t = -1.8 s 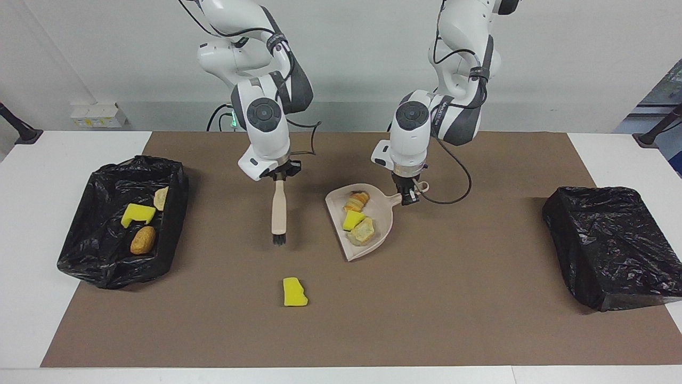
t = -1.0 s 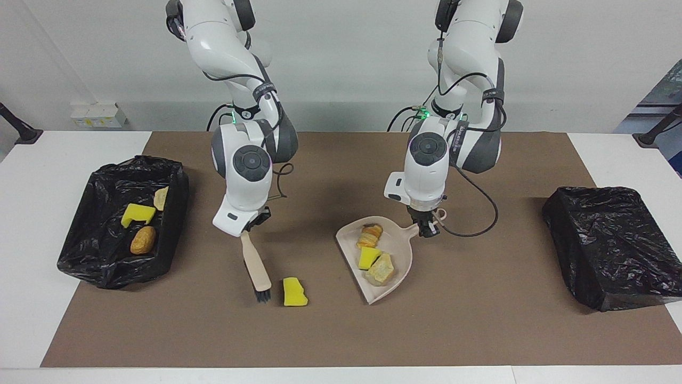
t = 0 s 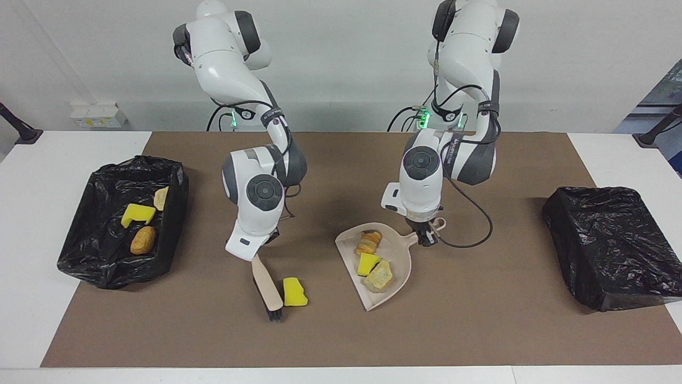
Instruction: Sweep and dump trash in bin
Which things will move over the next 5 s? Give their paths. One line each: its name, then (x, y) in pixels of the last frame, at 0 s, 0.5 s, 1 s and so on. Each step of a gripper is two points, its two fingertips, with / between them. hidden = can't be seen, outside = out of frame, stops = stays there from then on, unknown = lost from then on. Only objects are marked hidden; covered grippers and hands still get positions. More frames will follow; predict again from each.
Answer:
beige hand brush: (265, 285) (326, 251) (330, 244) (319, 238) (290, 231) (290, 211) (327, 178) (342, 163) stops
beige dustpan: (376, 261) (376, 260) (377, 261) (383, 259) (400, 255) (455, 246) (561, 231) (614, 224) (641, 227) (664, 225) (679, 222)
notched yellow sponge piece: (294, 292) (345, 257) (350, 252) (357, 247) (373, 241) (425, 234) (527, 221) (576, 214) (596, 221) (596, 231) (590, 235)
yellow sponge block: (368, 263) (368, 263) (372, 262) (379, 259) (396, 255) (452, 246) (559, 231) (613, 223) (636, 226) (640, 226) (618, 240)
small croissant: (369, 241) (368, 241) (370, 241) (377, 239) (395, 235) (446, 227) (542, 211) (594, 205) (620, 209) (631, 208) (590, 214)
pale bread chunk: (379, 276) (378, 276) (378, 277) (383, 276) (399, 272) (457, 264) (570, 249) (626, 241) (651, 244) (663, 245) (632, 255)
robot's left gripper: (416, 234)/(421, 242) (415, 233)/(420, 242) (417, 239)/(421, 248) (423, 243)/(426, 252) (458, 239)/(461, 249) (530, 223)/(536, 232) (605, 207)/(614, 216) (668, 201)/(679, 210) outside outside outside
robot's right gripper: (255, 248)/(263, 245) (303, 225)/(310, 221) (317, 212)/(324, 209) (288, 214)/(296, 211) (269, 194)/(277, 192) (273, 172)/(281, 171) (322, 149)/(329, 149) (335, 142)/(341, 141) (326, 145)/(346, 145) (288, 159)/(317, 159) (237, 174)/(269, 170)

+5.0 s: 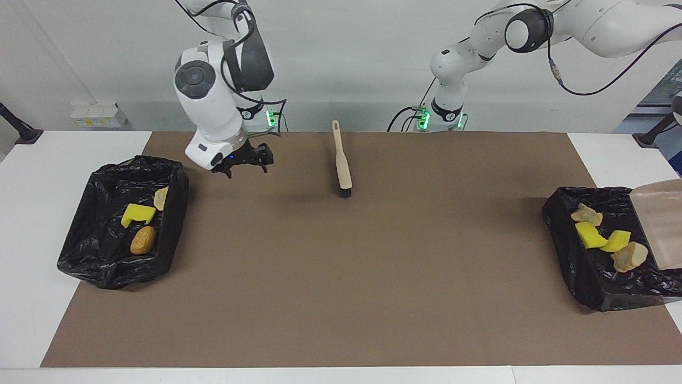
beige dustpan: (680, 222) (681, 216) (623, 220) (540, 248) (486, 261) (413, 269) (367, 260) (355, 259) stops
pale bread chunk: (630, 256) (608, 272) stops
robot's left gripper: outside outside outside (570, 224)/(578, 234) (471, 227)/(481, 233) (401, 217)/(411, 220) (358, 216)/(368, 217) (350, 217)/(360, 218) (353, 222)/(375, 224) (419, 211)/(452, 216) (489, 175)/(525, 183)
robot's right gripper: (233, 175)/(266, 170) (174, 178)/(210, 174) (149, 163)/(186, 162) (142, 143)/(181, 143) (132, 125)/(173, 125) (136, 131)/(176, 131) stops

